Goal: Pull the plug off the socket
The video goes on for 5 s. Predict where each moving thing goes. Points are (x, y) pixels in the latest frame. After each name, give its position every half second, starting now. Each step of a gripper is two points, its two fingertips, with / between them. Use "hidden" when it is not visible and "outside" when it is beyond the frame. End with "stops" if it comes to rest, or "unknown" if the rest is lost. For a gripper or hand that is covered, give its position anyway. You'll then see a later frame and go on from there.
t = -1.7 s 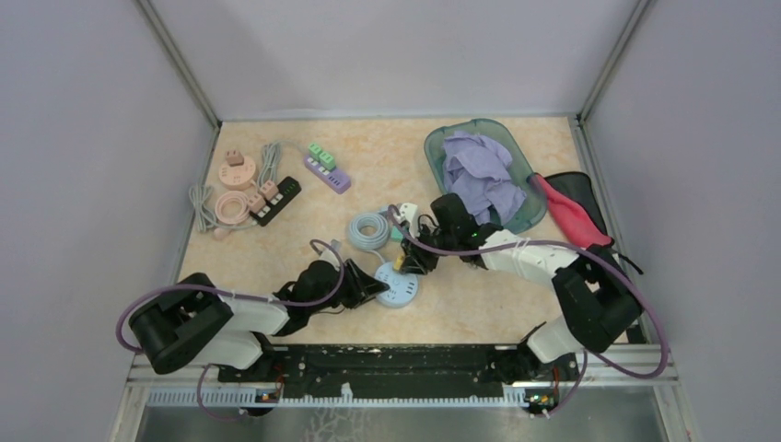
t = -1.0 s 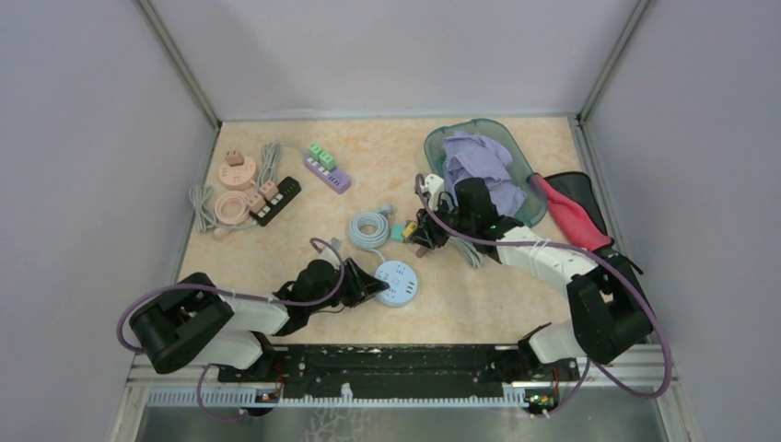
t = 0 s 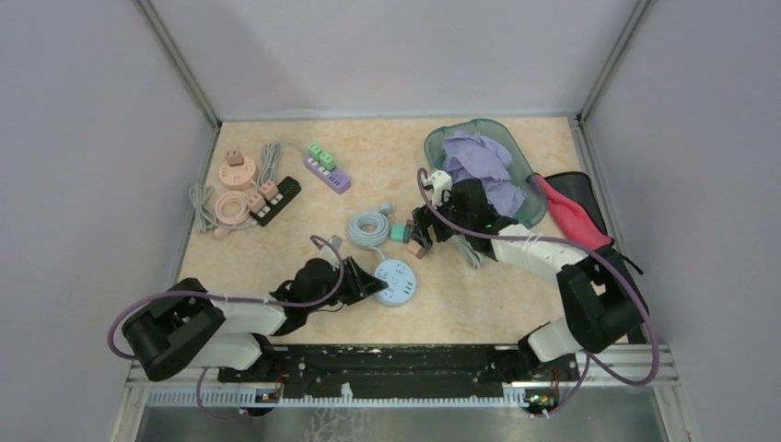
round blue socket: (394, 282) (382, 267) (382, 234) (392, 192) stops
robot's left gripper: (379, 286)/(385, 283) (368, 274)/(374, 272) (366, 227)/(371, 223) (379, 185)/(385, 182) (373, 178)/(389, 170) (348, 154)/(374, 148) (313, 158)/(344, 150) (311, 172)/(340, 160) (314, 179)/(340, 167) (319, 181)/(341, 172) (319, 190)/(337, 184)
robot's right gripper: (412, 234)/(431, 219) (420, 231)/(434, 208) (430, 224)/(444, 201) stops

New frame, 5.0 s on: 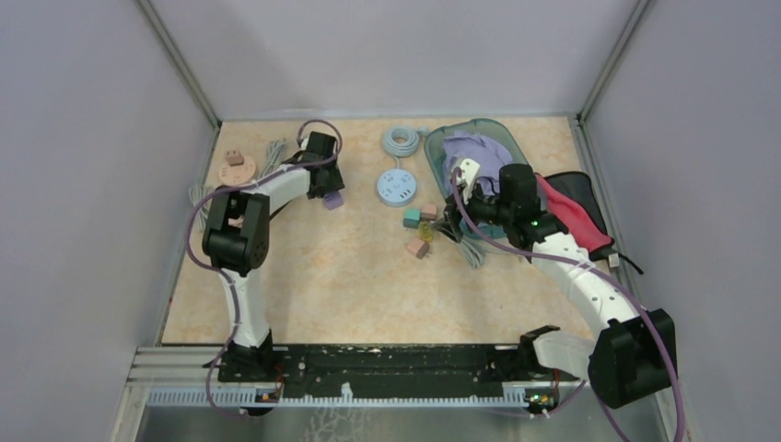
purple power strip: (326, 183) (354, 247) (369, 270) (373, 272) (376, 272) (377, 272) (377, 272) (378, 272) (390, 265) (400, 260) (400, 260)
green plug A: hidden hidden hidden hidden (378, 263) (378, 263) (378, 263) (379, 262) (391, 254) (400, 248) (400, 248)
green plug B: hidden hidden hidden hidden (371, 245) (371, 245) (371, 245) (372, 245) (381, 240) (388, 236) (387, 236)
robot's left gripper: (319, 193)/(337, 187) (349, 255)/(367, 252) (367, 282)/(384, 277) (371, 277)/(398, 274) (352, 276)/(375, 282) (351, 288)/(365, 293) (353, 285)/(363, 289) (357, 291)/(358, 291) (383, 289)/(383, 289) (401, 277)/(405, 279) (348, 272)/(373, 285)
robot's right gripper: (432, 224)/(446, 200) (432, 225)/(445, 201) (432, 225)/(445, 201) (432, 225)/(445, 202) (432, 227)/(444, 203) (431, 228)/(443, 204) (431, 228)/(443, 205) (431, 229)/(442, 205) (430, 230)/(441, 206) (427, 236)/(436, 213) (393, 249)/(405, 227)

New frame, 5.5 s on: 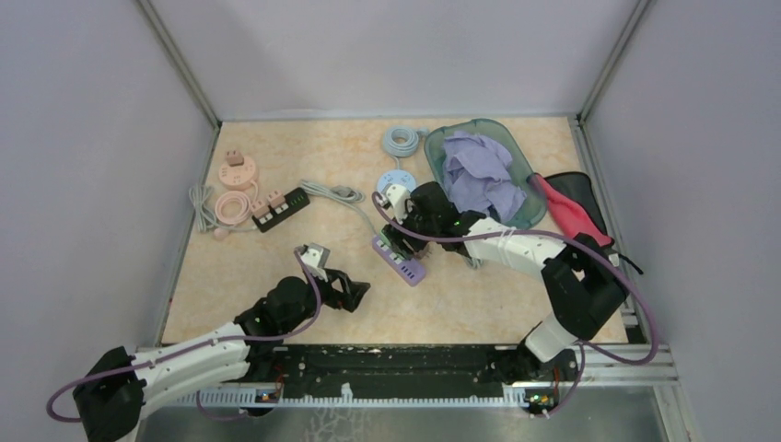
purple power strip: (399, 260) (407, 269) (415, 277) (427, 285) (429, 291) (431, 294) stops
green plug A: (399, 248) hidden hidden (426, 275) (428, 282) stops
green plug B: (387, 237) (391, 250) (396, 263) (407, 276) (411, 283) stops
robot's left gripper: (342, 271)/(368, 282) (343, 271)/(368, 283) (353, 271)/(374, 290) (372, 271)/(384, 305) (387, 282)/(395, 314) (401, 271)/(410, 300) (411, 269)/(418, 293) (415, 278)/(418, 288) stops
robot's right gripper: (393, 249)/(405, 231) (396, 247)/(401, 241) (408, 264)/(409, 256) (427, 288)/(424, 280) (431, 297)/(423, 275) (432, 294)/(426, 275) (432, 289)/(428, 276) stops

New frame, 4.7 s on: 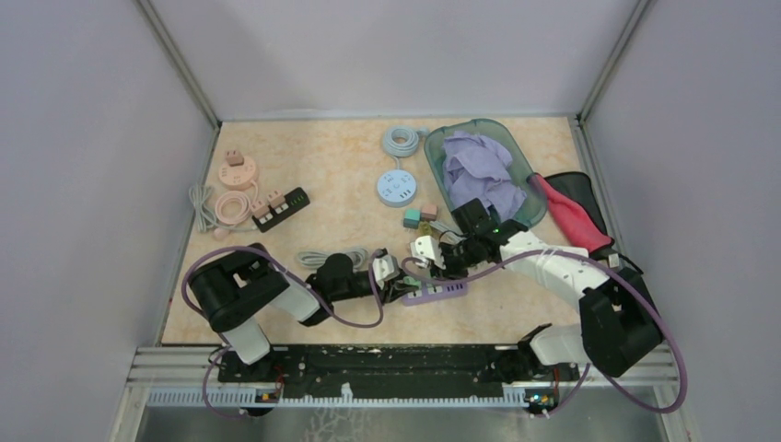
purple power strip: (434, 292) (435, 296) (434, 295) (434, 293) (433, 293) (431, 295) (428, 298) (427, 299) (425, 300) stops
green plug A: (432, 276) (430, 281) (432, 277) (434, 276) (437, 268) (429, 245) (413, 238) (410, 233) (383, 226) stops
robot's left gripper: (416, 278)/(418, 287) (416, 281)/(418, 290) (416, 280)/(418, 289) (415, 279)/(417, 288) (415, 280)/(417, 289) (412, 283)/(415, 292) (410, 286)/(412, 295) (408, 287)/(410, 296) stops
robot's right gripper: (433, 282)/(431, 273) (430, 288)/(427, 279) (428, 282)/(427, 273) (435, 281)/(432, 272) (433, 275)/(431, 266) (428, 247)/(429, 238) (411, 235)/(415, 228) (407, 237)/(413, 232) (401, 231)/(414, 221) (409, 229)/(418, 216) (427, 291)/(419, 253)

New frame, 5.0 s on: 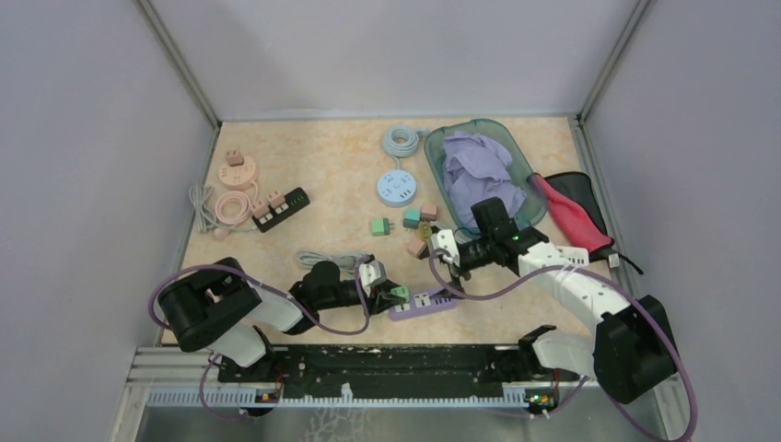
robot's right gripper: (429, 295)/(419, 257) (430, 312)/(415, 278) (431, 314)/(418, 285) (429, 308)/(421, 291) stops

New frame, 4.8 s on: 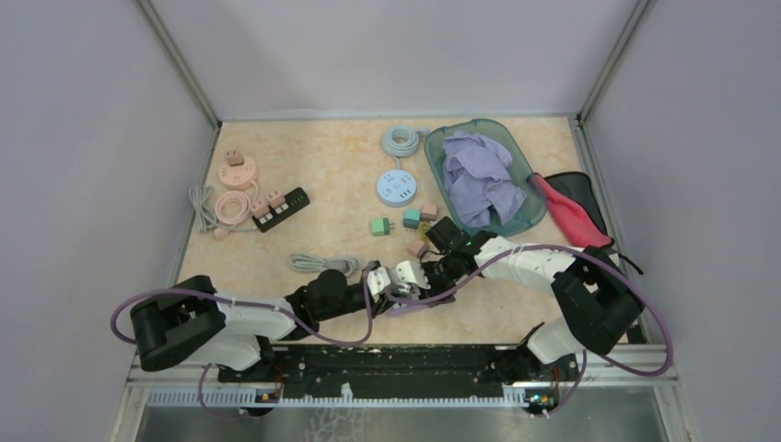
robot's left gripper: (403, 286)/(407, 295) (403, 281)/(408, 289) (395, 286)/(399, 295) (403, 277)/(407, 286) (401, 279)/(405, 288) (383, 269)/(395, 300) (371, 268)/(386, 300) (378, 284)/(390, 314) (395, 288)/(404, 317) (400, 294)/(405, 310) (406, 295)/(410, 311)
robot's right gripper: (427, 304)/(421, 287) (429, 301)/(423, 285) (422, 303)/(416, 286) (427, 299)/(422, 283) (426, 300)/(421, 283) (434, 299)/(428, 283) (437, 307)/(425, 275) (410, 301)/(400, 267) (401, 295)/(398, 286) (401, 295)/(399, 286) (406, 291)/(403, 282)

